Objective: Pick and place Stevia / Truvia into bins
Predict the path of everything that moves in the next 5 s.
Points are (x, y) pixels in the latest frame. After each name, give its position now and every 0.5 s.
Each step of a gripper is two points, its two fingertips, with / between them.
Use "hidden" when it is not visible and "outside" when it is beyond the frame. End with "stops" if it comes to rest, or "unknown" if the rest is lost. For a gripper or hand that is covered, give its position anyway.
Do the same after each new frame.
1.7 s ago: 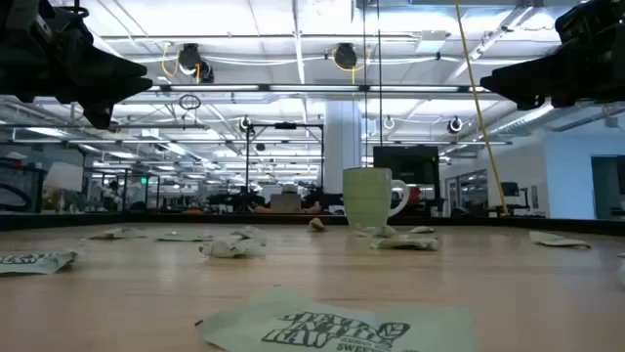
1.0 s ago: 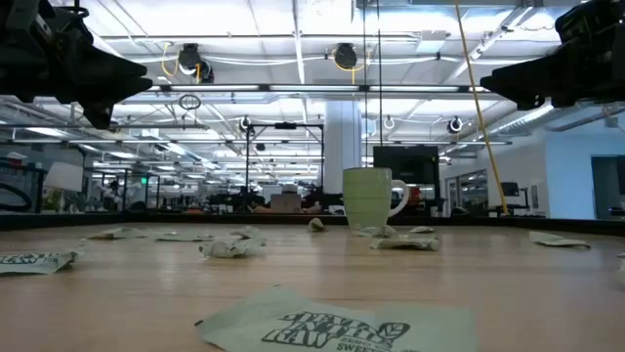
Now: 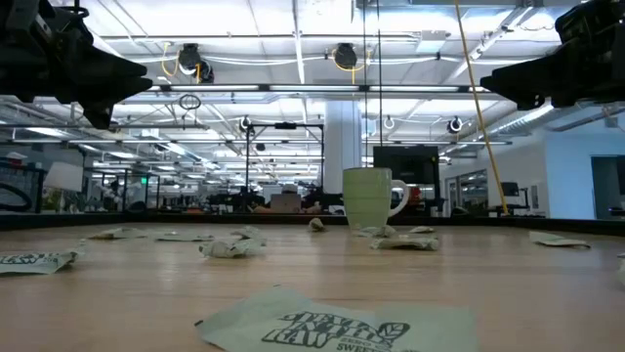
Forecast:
robot's left gripper: (151, 83)/(146, 72) (151, 83)/(146, 72) (151, 83)/(146, 72) (151, 83)/(146, 72) (155, 89)/(153, 80) (159, 56)/(157, 46) (189, 85)/(189, 79) (193, 88)/(192, 82) (196, 86)/(196, 81) (210, 57)/(213, 49) (212, 7)/outside
robot's right gripper: (494, 104)/(483, 109) (494, 104)/(483, 109) (494, 104)/(483, 109) (494, 105)/(483, 109) (494, 104)/(483, 109) (494, 104)/(483, 109) (494, 105)/(483, 109) (494, 101)/(483, 107) (486, 103)/(479, 113) (450, 92)/(445, 100) (364, 30)/(368, 45)

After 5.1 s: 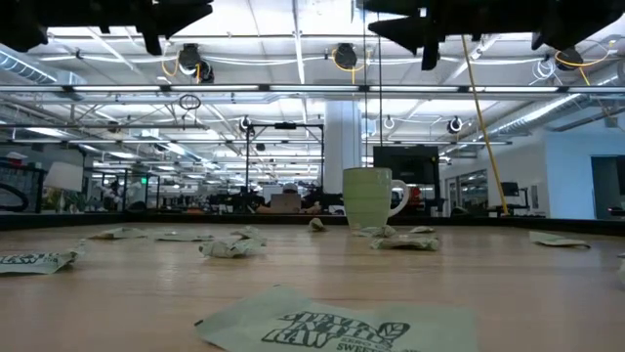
crumpled green sweetener packet: (376, 232) (376, 232) (376, 232) (376, 232) (376, 232) (376, 232) (375, 232) (374, 232) (424, 166) hidden hidden
robot's left gripper: (212, 5)/outside outside outside (206, 11)/(210, 1) (214, 24)/(217, 15) (218, 56)/(219, 47) (218, 49)/(219, 41) (218, 46)/(220, 39) (218, 46)/(220, 39) (218, 48)/(220, 39) (218, 41)/(220, 32)
robot's right gripper: (366, 12)/(369, 31) outside/(374, 4) outside outside/(373, 6) (385, 109)/(386, 121) (396, 218)/(393, 222) (379, 221)/(382, 218) (382, 244)/(385, 241) (407, 181)/(407, 181) outside outside

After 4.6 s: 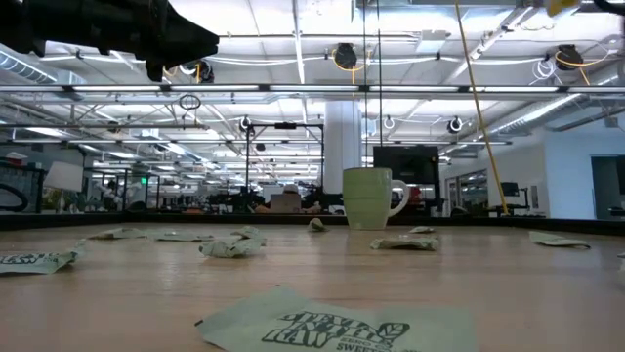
robot's left gripper: (218, 48)/(220, 39) (218, 38)/(220, 29) (218, 35)/(219, 26) (218, 31)/(219, 22) (217, 21)/(218, 13) (216, 24)/(218, 16) stops
robot's right gripper: outside outside outside outside (447, 149)/(444, 150) (419, 223)/(418, 215) (422, 239)/(421, 231) (432, 242)/(432, 241) (432, 207)/(432, 207) (445, 235)/(443, 228) (436, 243)/(436, 233)

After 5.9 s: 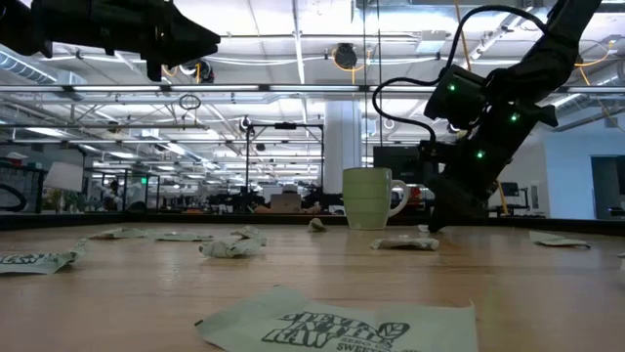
robot's left gripper: (218, 47)/(221, 38) (218, 44)/(221, 36) (218, 44)/(221, 36) (218, 44)/(221, 35) (217, 37)/(220, 27) (219, 42)/(221, 33) (234, 84)/(236, 79) (304, 123)/(305, 125) (322, 195)/(324, 200) (310, 221)/(311, 227) (323, 212)/(326, 218)
robot's right gripper: (462, 255)/(467, 250) (453, 247)/(453, 247) (478, 80)/(478, 80) outside outside outside outside/(525, 13) (450, 95)/(447, 101) (447, 123)/(446, 126) stops

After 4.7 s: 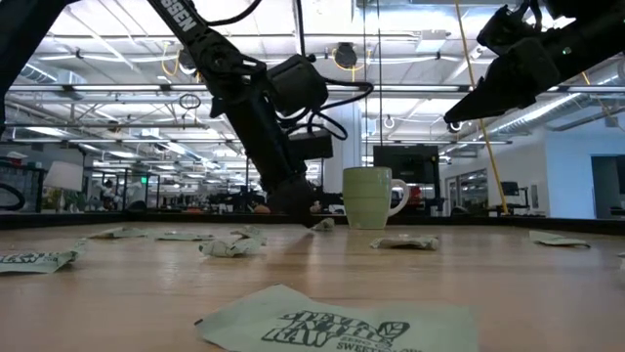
green Stevia packet: (323, 225) (323, 225) (323, 225) (323, 225) (322, 225) (331, 214) (366, 149) (383, 81) (383, 90) (382, 93) (464, 91)
robot's left gripper: (310, 218)/(312, 224) (326, 212)/(329, 218) (327, 210)/(330, 216) (328, 211)/(330, 217) (329, 224)/(332, 230) (326, 222)/(326, 223) (371, 109)/(371, 109) (379, 60)/(379, 60) (374, 71)/(374, 71) (374, 70)/(376, 68) (369, 75)/(374, 68)
robot's right gripper: (447, 123)/(446, 126) (447, 123)/(446, 126) (448, 123)/(446, 126) (447, 123)/(446, 126) (448, 123)/(446, 126) (448, 124)/(446, 127) (434, 104)/(427, 107) (395, 94)/(388, 98) (384, 101)/(379, 103) (381, 111)/(380, 111) (404, 131)/(403, 131)

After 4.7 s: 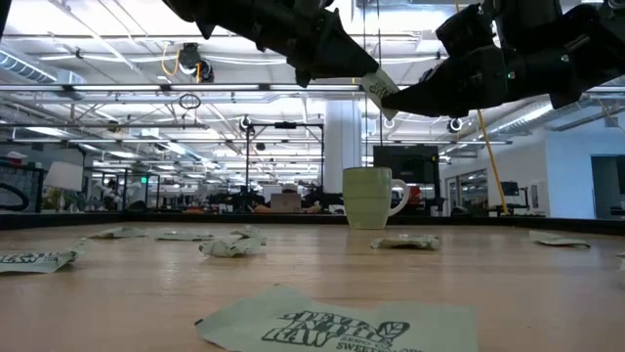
green Stevia packet: (382, 94) (519, 89) (601, 86) hidden hidden hidden hidden hidden hidden hidden hidden
robot's left gripper: (373, 72)/(376, 67) (356, 63)/(360, 58) (331, 63)/(335, 59) (329, 66)/(333, 62) (316, 49)/(319, 44) (290, 51)/(292, 46) (289, 52)/(291, 47) (285, 57)/(287, 52) (274, 65)/(274, 61) (265, 80)/(265, 76) (232, 106)/(231, 103)
robot's right gripper: (381, 113)/(381, 113) (449, 112)/(448, 113) outside outside outside (533, 223)/(526, 219) (544, 248)/(538, 247) (545, 164)/(545, 164) outside outside outside

